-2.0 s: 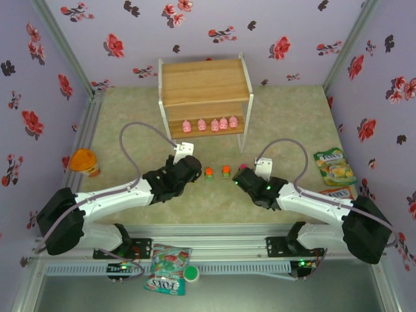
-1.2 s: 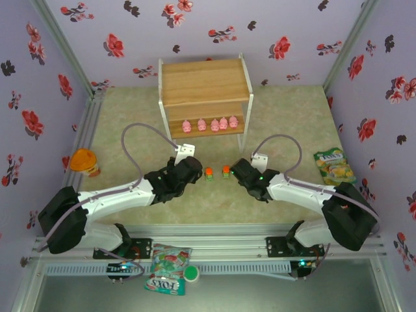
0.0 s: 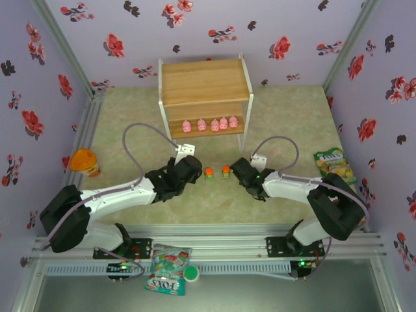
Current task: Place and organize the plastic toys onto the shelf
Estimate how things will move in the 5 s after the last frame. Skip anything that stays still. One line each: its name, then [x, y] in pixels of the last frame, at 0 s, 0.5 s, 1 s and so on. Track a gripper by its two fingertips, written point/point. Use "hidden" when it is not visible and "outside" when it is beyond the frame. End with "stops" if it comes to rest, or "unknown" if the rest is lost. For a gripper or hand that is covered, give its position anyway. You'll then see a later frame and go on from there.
robot's left gripper: [181, 160]/[194, 163] [181, 160]/[195, 163] [181, 161]/[195, 163] [181, 161]/[195, 164] [181, 161]/[195, 164] [182, 162]/[196, 165] [184, 163]/[198, 167] stops
robot's right gripper: [248, 175]/[257, 177] [250, 178]/[259, 181] [248, 177]/[257, 179] [249, 177]/[256, 178] [253, 173]/[259, 174] [256, 156]/[262, 157] [246, 136]/[253, 136] [233, 111]/[241, 110] [232, 93]/[239, 92] stops

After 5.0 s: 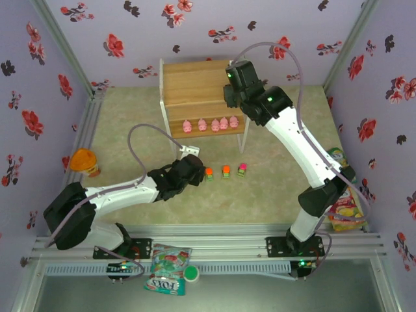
robot's left gripper: [187, 164]/[201, 167] [187, 164]/[201, 167] [186, 163]/[200, 166] [186, 163]/[200, 166] [186, 163]/[200, 167] [189, 165]/[202, 169] [192, 167]/[205, 171] [195, 167]/[208, 172] stops
robot's right gripper: [232, 91]/[241, 90] [231, 92]/[241, 91] [230, 91]/[241, 89] [228, 86]/[241, 84] [234, 111]/[247, 108] [242, 148]/[254, 146] [238, 160]/[251, 160] [238, 166]/[250, 167] [237, 171]/[249, 173] stops

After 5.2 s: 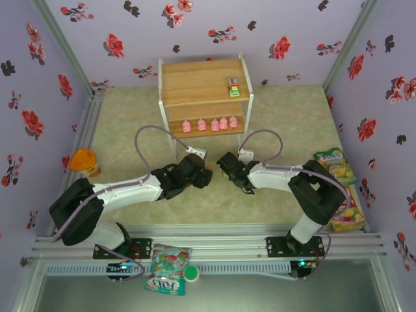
robot's right gripper: [238, 171]/[247, 173] [239, 172]/[248, 173] [240, 172]/[248, 173] [242, 171]/[248, 172] [242, 168]/[248, 169] [232, 155]/[239, 154] [224, 130]/[231, 129] [218, 105]/[226, 104] [215, 95]/[222, 94] [217, 94]/[225, 93] [216, 94]/[226, 93]

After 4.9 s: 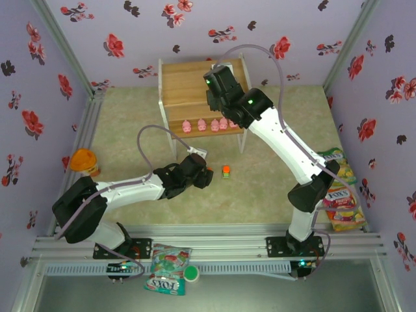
robot's left gripper: [195, 168]/[209, 172] [195, 168]/[209, 172] [196, 168]/[209, 172] [196, 168]/[209, 172] [195, 167]/[209, 171] [194, 166]/[208, 170] [193, 164]/[206, 168] [190, 162]/[204, 166] stops
robot's right gripper: [217, 94]/[225, 93] [215, 94]/[226, 92] [216, 93]/[226, 92] [214, 93]/[225, 91] [220, 110]/[231, 108] [228, 133]/[239, 131] [230, 150]/[240, 149] [229, 162]/[239, 161] [225, 168]/[236, 168] [223, 171]/[235, 171] [222, 174]/[234, 174]

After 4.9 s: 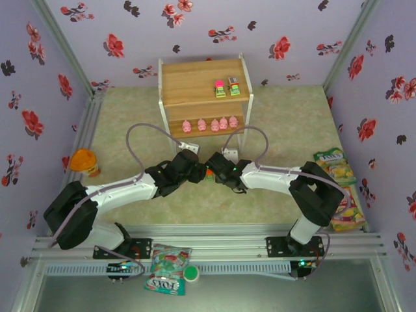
robot's right gripper: [222, 173]/[234, 173] [223, 174]/[232, 174] [223, 176]/[232, 176] [225, 175]/[231, 175] [225, 167]/[232, 167] [222, 152]/[229, 151] [221, 139]/[229, 138] [206, 114]/[214, 113] [201, 97]/[210, 96] stops

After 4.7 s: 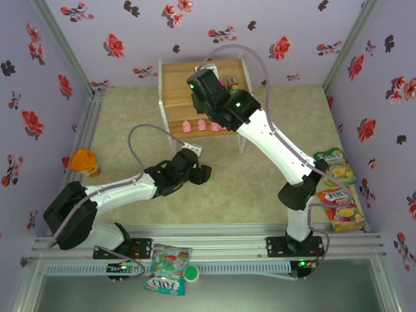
robot's left gripper: [194, 164]/[208, 169] [194, 164]/[208, 169] [194, 164]/[208, 169] [194, 164]/[208, 169] [194, 164]/[208, 169] [194, 164]/[208, 169] [191, 164]/[206, 169] [189, 165]/[204, 168] [186, 168]/[200, 169] [185, 173]/[197, 173] [185, 179]/[197, 178]
robot's right gripper: [202, 96]/[211, 94] [203, 97]/[212, 95] [203, 97]/[213, 95] [203, 94]/[212, 92] [202, 93]/[213, 91] [200, 91]/[212, 88] [212, 94]/[225, 91] [234, 130]/[246, 128] [243, 157]/[253, 155] [243, 164]/[253, 162] [243, 168]/[253, 167]

